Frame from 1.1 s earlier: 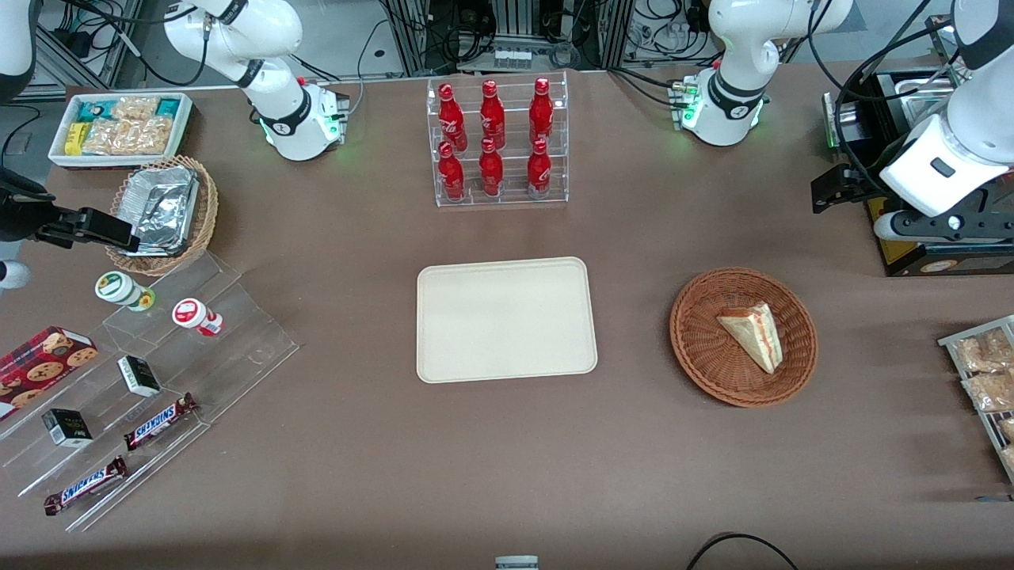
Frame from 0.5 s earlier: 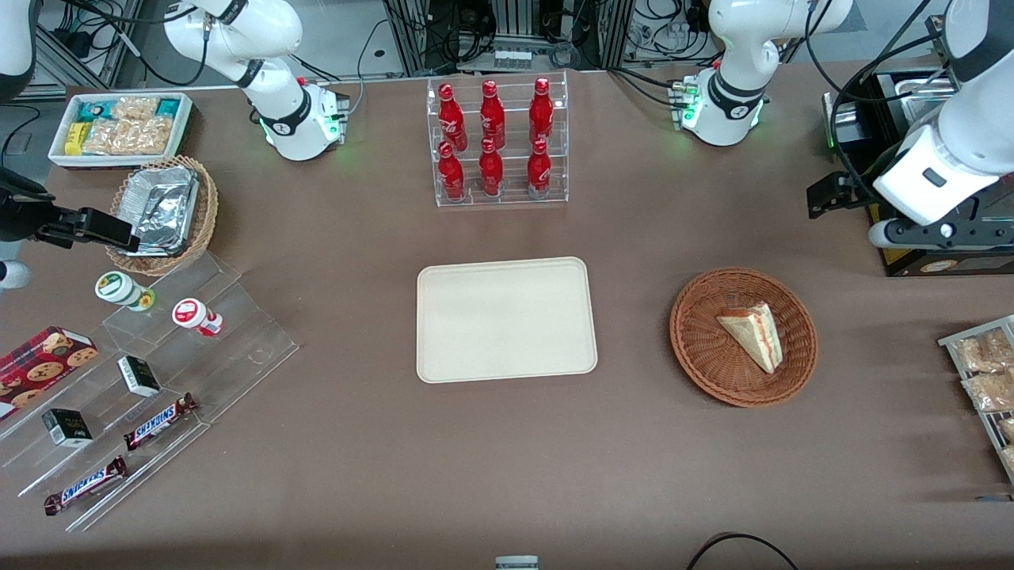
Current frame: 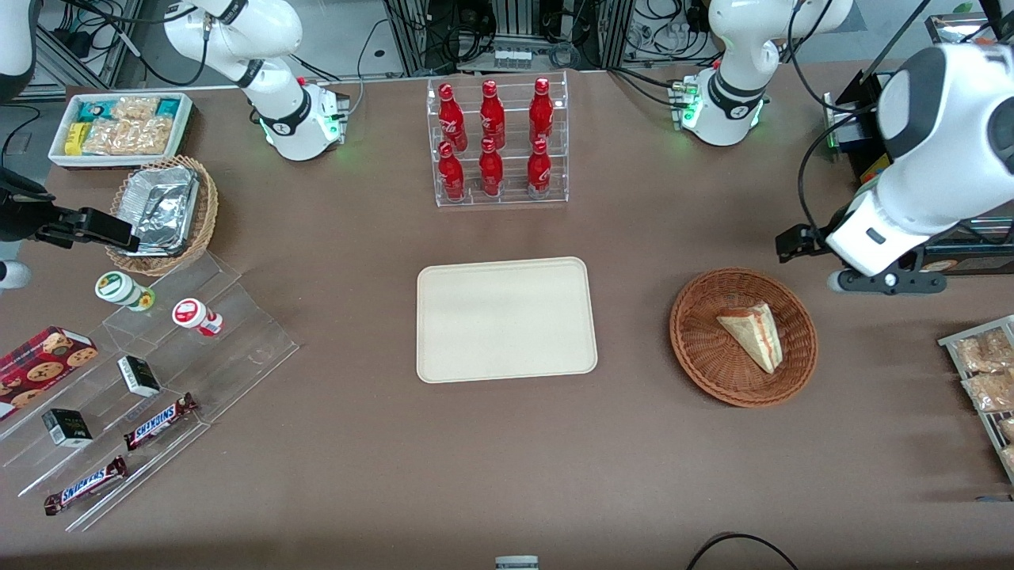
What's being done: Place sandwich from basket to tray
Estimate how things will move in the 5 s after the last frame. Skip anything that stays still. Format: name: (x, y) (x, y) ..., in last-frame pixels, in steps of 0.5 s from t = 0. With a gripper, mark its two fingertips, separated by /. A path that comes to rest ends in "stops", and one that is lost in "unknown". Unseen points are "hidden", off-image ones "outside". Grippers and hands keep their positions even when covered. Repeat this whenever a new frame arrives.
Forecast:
triangular sandwich: (756, 334) (756, 334) (756, 334) (756, 334) (756, 334) (756, 334) (756, 334) (748, 337) (695, 332) (613, 326) (547, 325)
gripper: (784, 257)/(841, 258) (762, 285)/(813, 286) (759, 310)/(806, 303) (761, 327)/(794, 301) (752, 331)/(782, 303) (743, 335)/(773, 307) (738, 334)/(765, 309) (749, 327)/(759, 318) (709, 313)/(716, 310) (609, 299)/(617, 297) (539, 301)/(546, 299)

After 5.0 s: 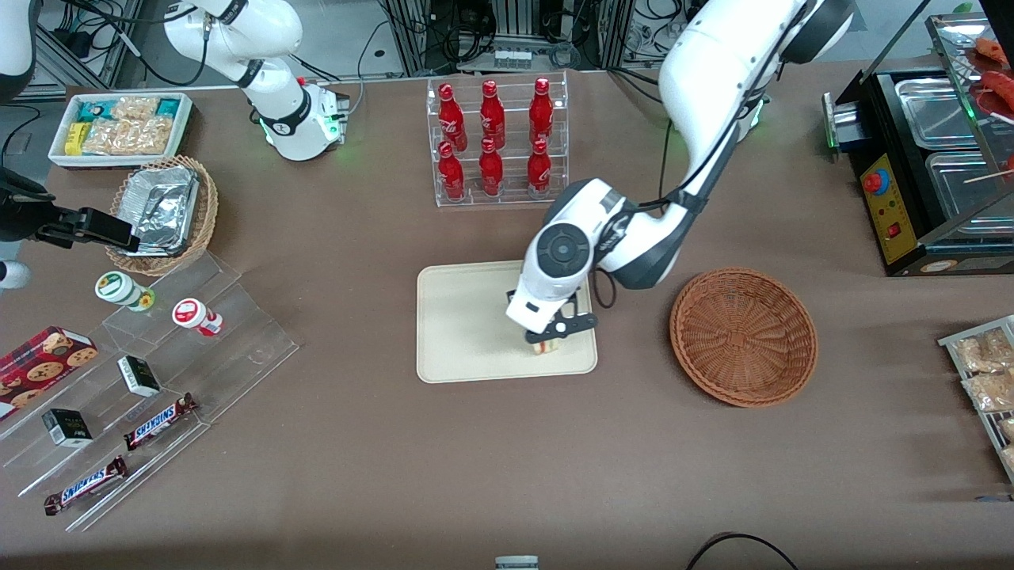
triangular sandwich: (542, 325) (509, 322) stops
gripper: (535, 301)/(542, 299) (501, 298)/(508, 296) (503, 305)/(510, 303) (504, 307)/(510, 305) (493, 310)/(518, 302) (486, 314)/(529, 299) (523, 306)/(572, 295) (623, 314)/(675, 309) (718, 278)/(774, 281) (777, 224)/(838, 229) (808, 193)/(873, 195)

